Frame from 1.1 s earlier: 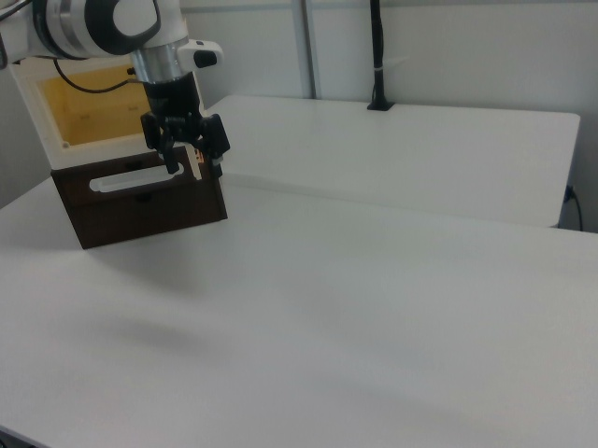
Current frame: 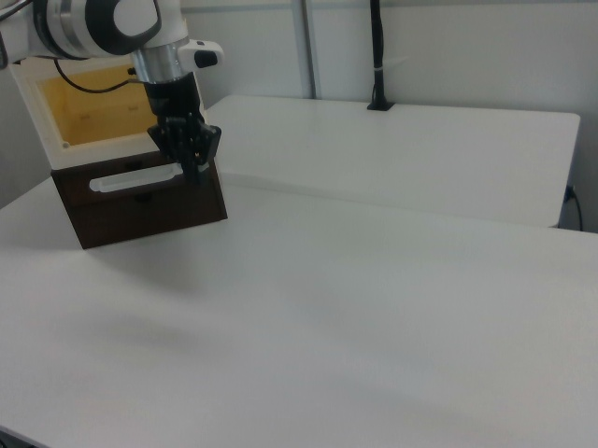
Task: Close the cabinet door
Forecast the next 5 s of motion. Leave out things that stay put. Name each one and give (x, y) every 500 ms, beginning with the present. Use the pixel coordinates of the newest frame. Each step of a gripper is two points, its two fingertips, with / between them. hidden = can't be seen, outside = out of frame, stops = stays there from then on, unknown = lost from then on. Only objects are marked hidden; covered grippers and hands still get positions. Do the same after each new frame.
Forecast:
cream cabinet door with orange handle: (181, 110) (181, 110) (181, 110) (181, 110) (159, 111) (137, 112) (116, 113) (116, 109) (115, 105) stops
gripper: (205, 184)/(194, 182) (200, 183)/(200, 183) (217, 173)/(216, 173) (242, 131)/(242, 131) (224, 102)/(224, 101) (149, 90)/(148, 90) (147, 88)/(147, 88) (104, 99)/(104, 98) (107, 95)/(106, 95) (122, 104)/(122, 104) (171, 146)/(170, 146)

